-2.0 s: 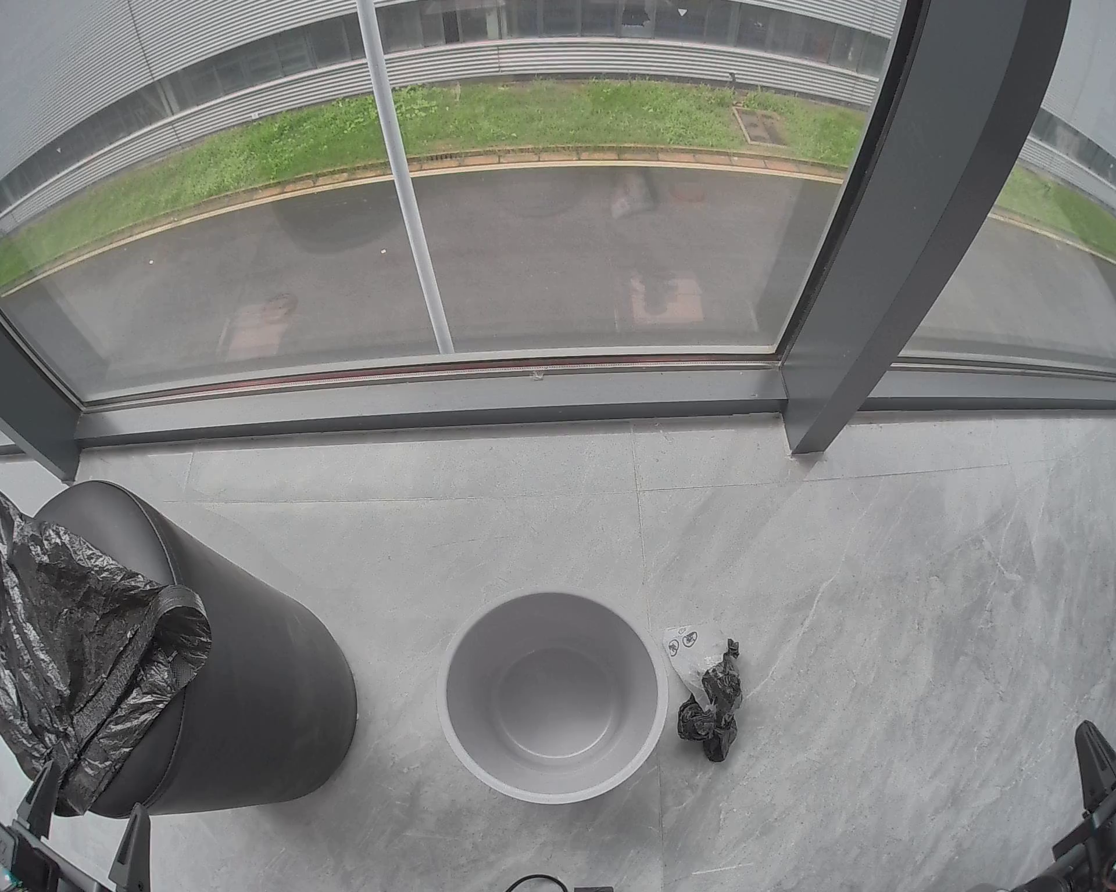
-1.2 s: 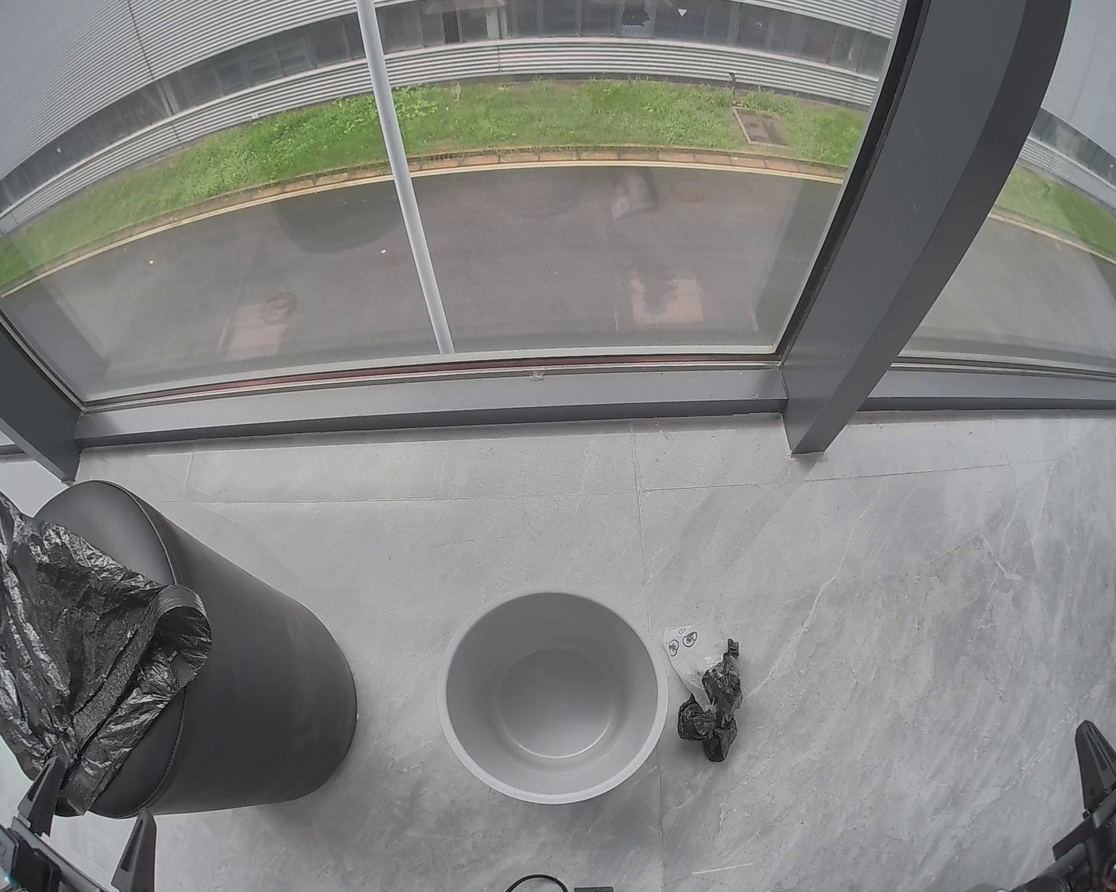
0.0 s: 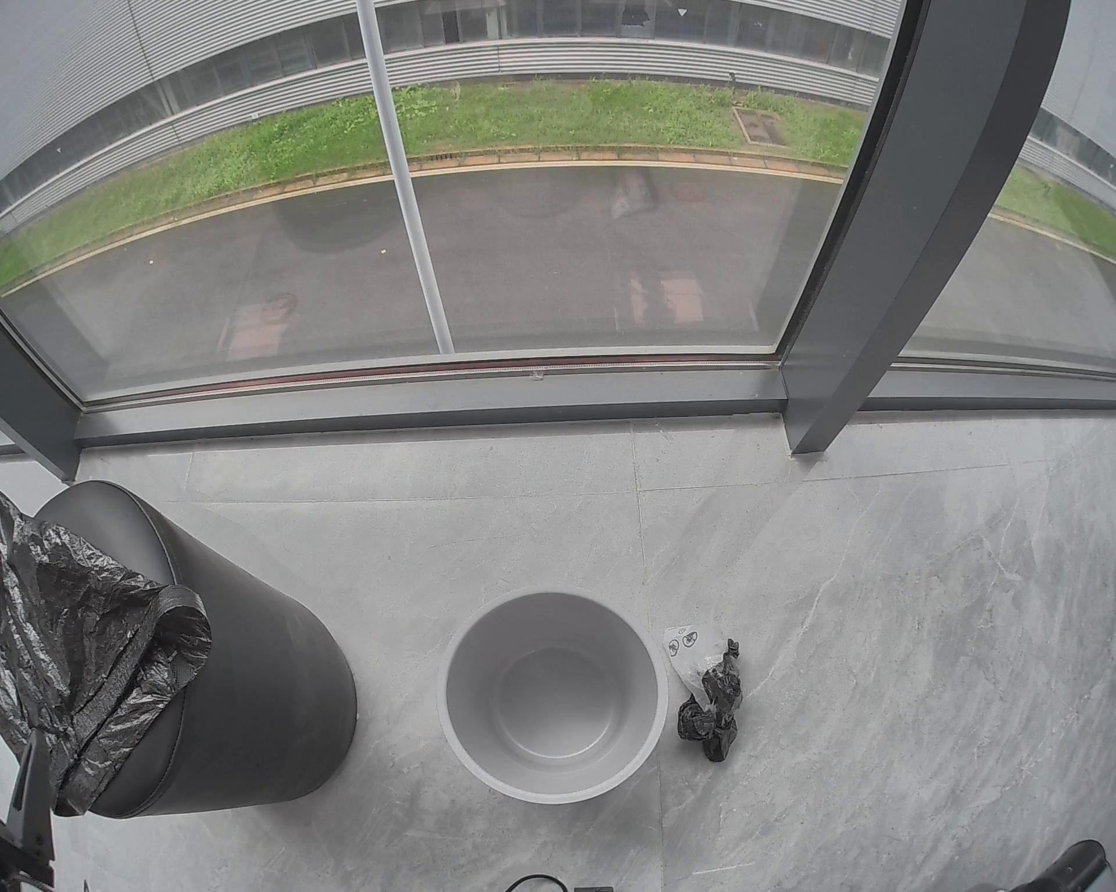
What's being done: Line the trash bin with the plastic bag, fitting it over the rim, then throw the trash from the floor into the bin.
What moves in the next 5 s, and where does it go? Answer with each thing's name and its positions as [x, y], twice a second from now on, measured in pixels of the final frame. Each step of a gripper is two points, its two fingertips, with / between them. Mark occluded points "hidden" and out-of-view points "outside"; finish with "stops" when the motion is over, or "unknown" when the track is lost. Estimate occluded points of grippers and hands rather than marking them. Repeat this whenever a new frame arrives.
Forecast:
black plastic bag: [84, 648] [84, 648] [84, 648] [84, 648] [83, 647] [80, 643] [96, 622] [195, 549] [340, 448] [423, 376] [406, 354]
robot's left gripper: outside/[41, 734] [37, 675]/[124, 739] [79, 623]/[168, 688] [114, 598]/[200, 648] [120, 572]/[203, 611] [155, 589]/[165, 594] [161, 512]/[166, 512] [181, 370]/[185, 368] [278, 244]/[282, 239] [321, 228]/[326, 222] [323, 235]/[328, 229]
robot's right gripper: outside outside [1026, 439]/[1028, 438] [1004, 452]/[1006, 452] [1002, 454]/[1004, 454] [1002, 454]/[1004, 454] [1007, 448]/[1009, 447] [966, 428]/[968, 428] [735, 452]/[778, 439] [579, 596]/[709, 526] [431, 629]/[561, 554]

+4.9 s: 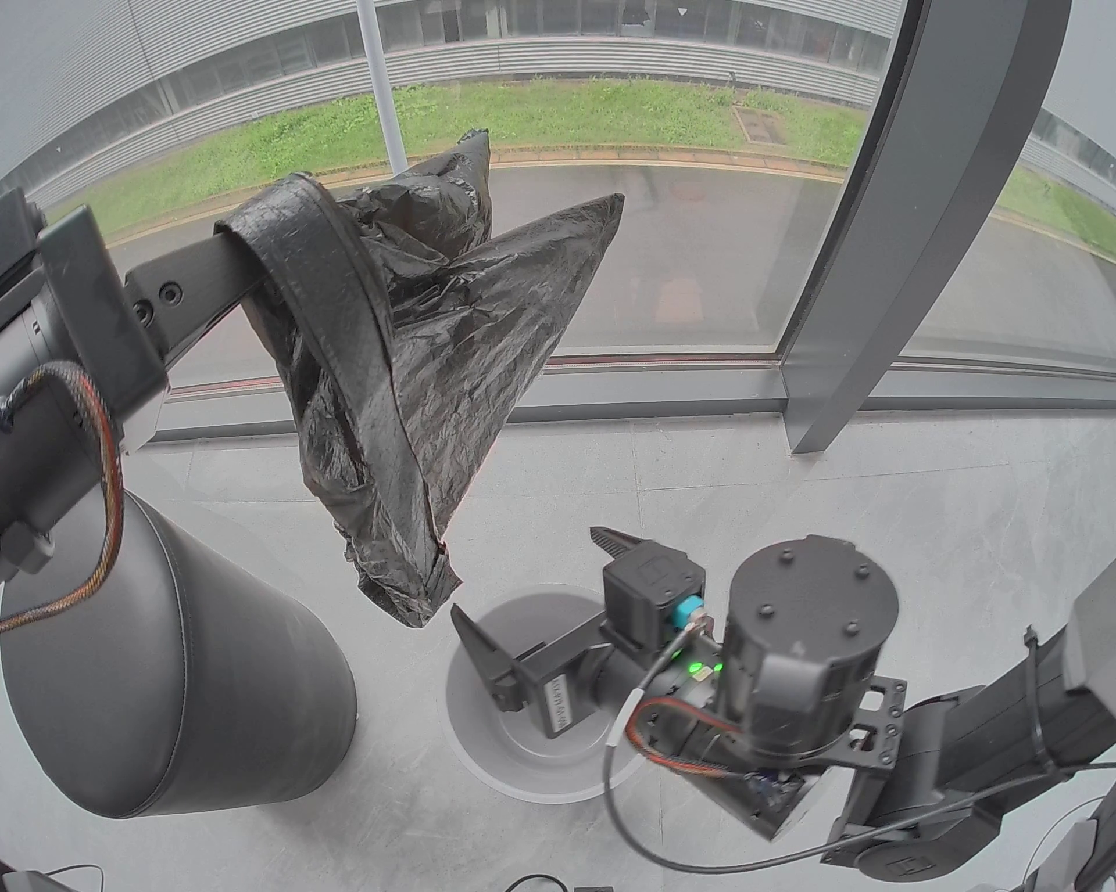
black plastic bag: [405, 348] [410, 375] [398, 366] [382, 371] [370, 375] [368, 391] [419, 497] [464, 612] [492, 693] [510, 704] [528, 716]
robot's left gripper: [323, 233]/[328, 227] [320, 237]/[325, 231] [318, 242]/[324, 236] [304, 248]/[309, 242] [286, 256]/[291, 250] [287, 261]/[291, 255] [282, 344]/[286, 339] [326, 488]/[330, 485] [392, 593]/[394, 591] [469, 641]/[472, 640] [481, 613]/[485, 611]
robot's right gripper: [460, 609]/[591, 537] [412, 681]/[533, 601] [451, 640]/[570, 570] [443, 605]/[567, 544] [433, 580]/[556, 529] [475, 555]/[506, 543] [527, 619]/[532, 616] [582, 788]/[586, 784] [599, 878]/[601, 874] [602, 884]/[605, 880] [559, 843]/[562, 840]

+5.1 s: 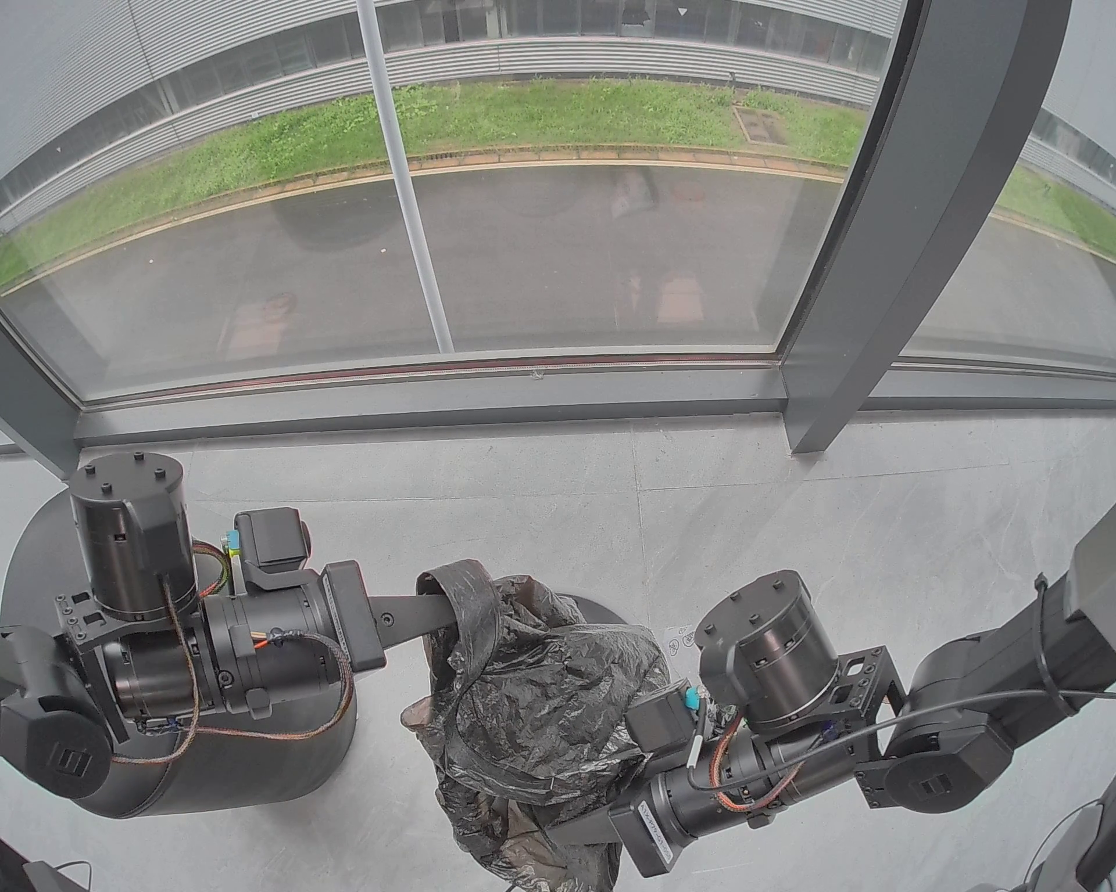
black plastic bag: [532, 718] [530, 702] [499, 721] [477, 723] [466, 722] [496, 709] [532, 698] [553, 675] [559, 674] [556, 689] [552, 703]
robot's left gripper: [477, 612]/[481, 610] [473, 605]/[476, 603] [453, 623]/[456, 621] [413, 644]/[416, 642] [396, 626]/[398, 624] [426, 613]/[429, 610] [475, 602]/[478, 600] [505, 572]/[508, 570] [491, 604]/[494, 601] [455, 609]/[458, 605] [440, 632]/[444, 629]
robot's right gripper: [552, 833]/[555, 831] [542, 791]/[545, 789] [496, 837]/[498, 835] [461, 851]/[464, 849] [487, 784]/[490, 781] [542, 719]/[545, 718] [600, 694]/[602, 692] [628, 653]/[630, 652] [625, 696]/[628, 694] [612, 728]/[614, 727] [611, 754]/[614, 753]

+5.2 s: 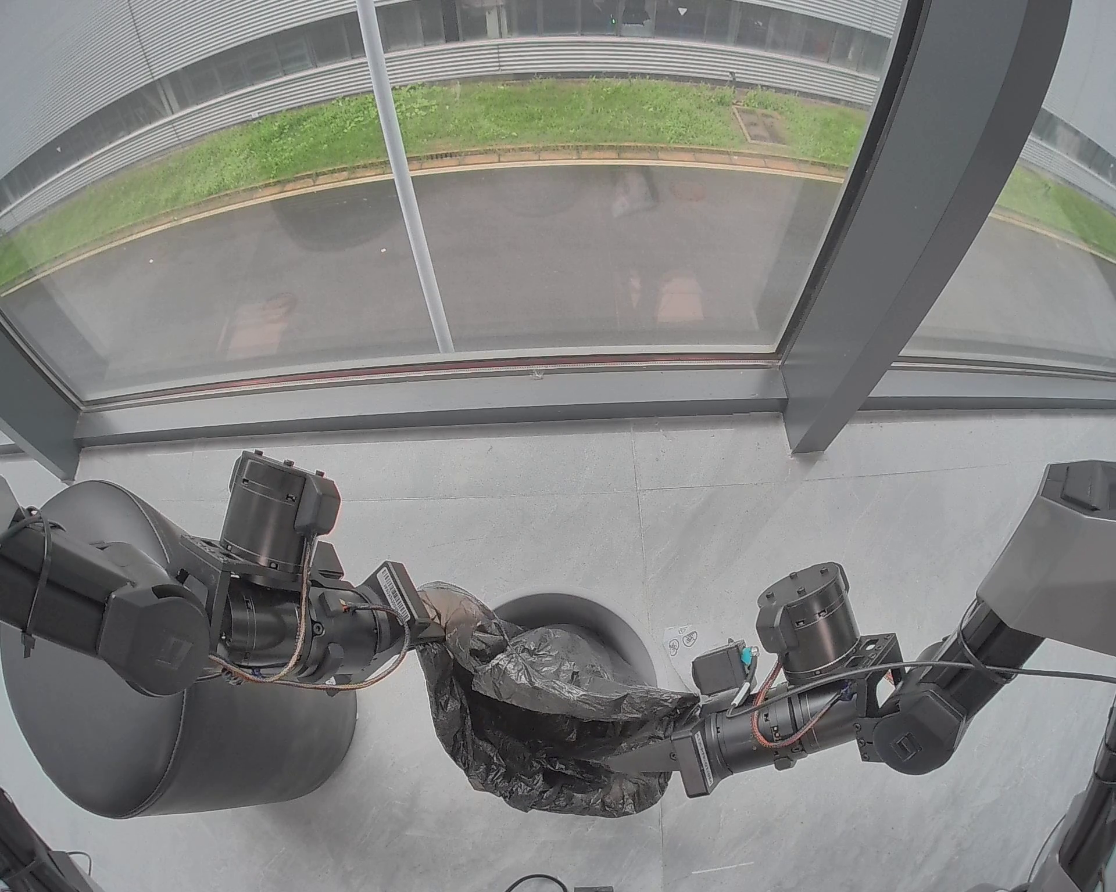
black plastic bag: [551, 709] [555, 718] [551, 721] [548, 724] [554, 733] [561, 734] [561, 729] [561, 725] [560, 718] [556, 708] [559, 702]
robot's left gripper: [439, 640]/[444, 637] [442, 663]/[446, 660] [449, 674]/[453, 671] [447, 685]/[451, 683] [455, 713]/[459, 711] [461, 740]/[466, 738] [468, 755]/[473, 753] [461, 725]/[466, 723] [437, 682]/[441, 680] [442, 663]/[446, 661] [441, 669]/[444, 667]
robot's right gripper: [614, 761]/[616, 760] [621, 753]/[624, 751] [642, 724]/[645, 723] [643, 720]/[646, 719] [660, 750]/[663, 747] [666, 766]/[668, 763] [661, 788]/[663, 785] [670, 721]/[673, 719] [667, 685]/[670, 683] [655, 656]/[658, 654] [652, 646]/[655, 644]

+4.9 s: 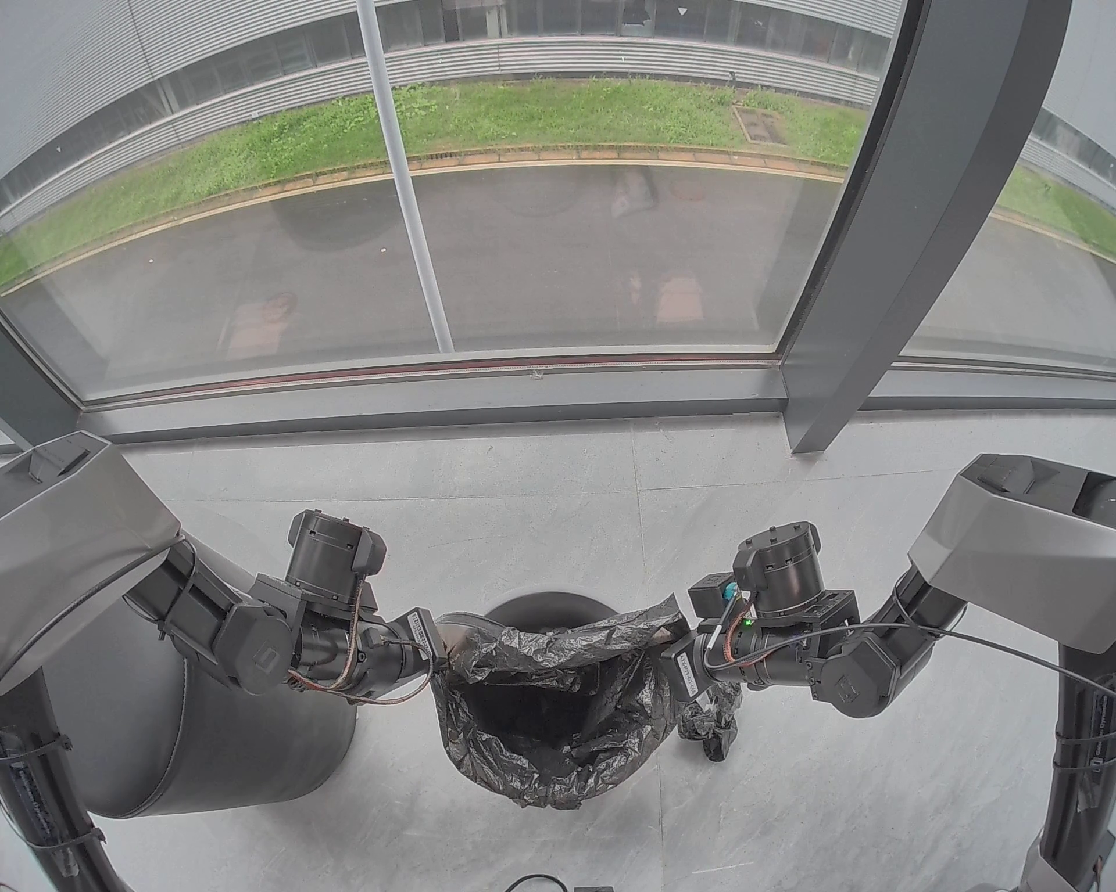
gray round trash bin: [555, 697] [579, 681] [566, 693] [547, 709] stops
robot's left gripper: [442, 668]/[446, 666] [440, 671]/[444, 669] [439, 670]/[443, 668] [447, 657]/[451, 655] [436, 648]/[439, 646] [424, 643]/[427, 641] [429, 631]/[432, 629] [406, 641]/[454, 617] [388, 656]/[457, 634] [384, 671]/[451, 649] [384, 677]/[451, 655]
robot's right gripper: [652, 645]/[655, 643] [649, 648]/[670, 635] [623, 658]/[690, 613] [608, 637]/[678, 592] [571, 632]/[643, 587] [561, 601]/[635, 560] [566, 594]/[639, 555] [564, 589]/[638, 552] [564, 584]/[639, 547] [566, 588]/[640, 552] [572, 591]/[645, 557]

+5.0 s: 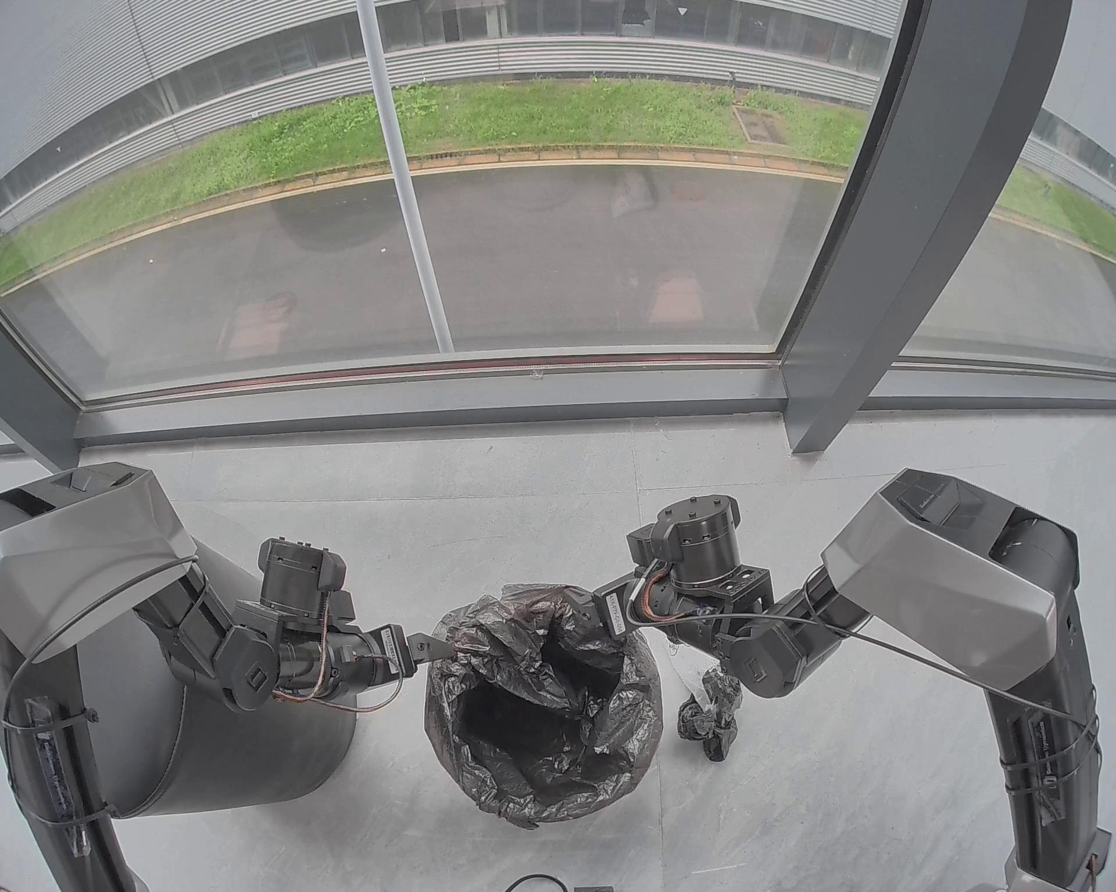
robot's left gripper: [384, 677]/[451, 655] [381, 673]/[448, 649] [354, 662]/[423, 631] [345, 651]/[413, 620] [345, 653]/[412, 622] [346, 656]/[414, 625] stops
robot's right gripper: [572, 591]/[645, 557] [577, 592]/[650, 558] [553, 631]/[630, 584] [487, 670]/[564, 614] [508, 652]/[511, 650] [522, 625]/[525, 623] [524, 635]/[527, 633] [527, 641]/[530, 639] [517, 676]/[520, 674] [472, 645]/[475, 643] [479, 656]/[482, 654]

